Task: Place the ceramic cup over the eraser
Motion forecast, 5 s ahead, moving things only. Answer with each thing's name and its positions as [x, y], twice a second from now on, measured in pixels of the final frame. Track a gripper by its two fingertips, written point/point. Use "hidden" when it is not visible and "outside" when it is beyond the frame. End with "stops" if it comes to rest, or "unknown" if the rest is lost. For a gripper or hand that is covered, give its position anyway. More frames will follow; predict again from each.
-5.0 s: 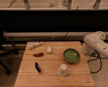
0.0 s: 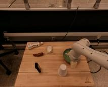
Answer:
robot's right gripper: [71, 68]/[68, 56] [69, 69]/[65, 57] [68, 70]/[64, 58] [68, 72]/[63, 60] [66, 74]/[61, 62] [64, 73]/[60, 65] [63, 70]/[62, 68] [64, 72]/[61, 66] [64, 72]/[61, 65] [63, 70]/[61, 67] [62, 67]/[62, 66]

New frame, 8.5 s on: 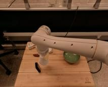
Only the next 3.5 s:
white cup: [44, 60] [43, 59] [40, 62] [38, 64] [37, 65] [37, 67] [37, 67] [37, 69]
robot's right gripper: [43, 58]/[42, 58] [43, 58]/[42, 58] [39, 60]/[39, 59] [37, 61]/[36, 61] [36, 63]/[35, 62] [37, 65]/[33, 63] [40, 68]/[30, 62] [41, 69]/[31, 62]

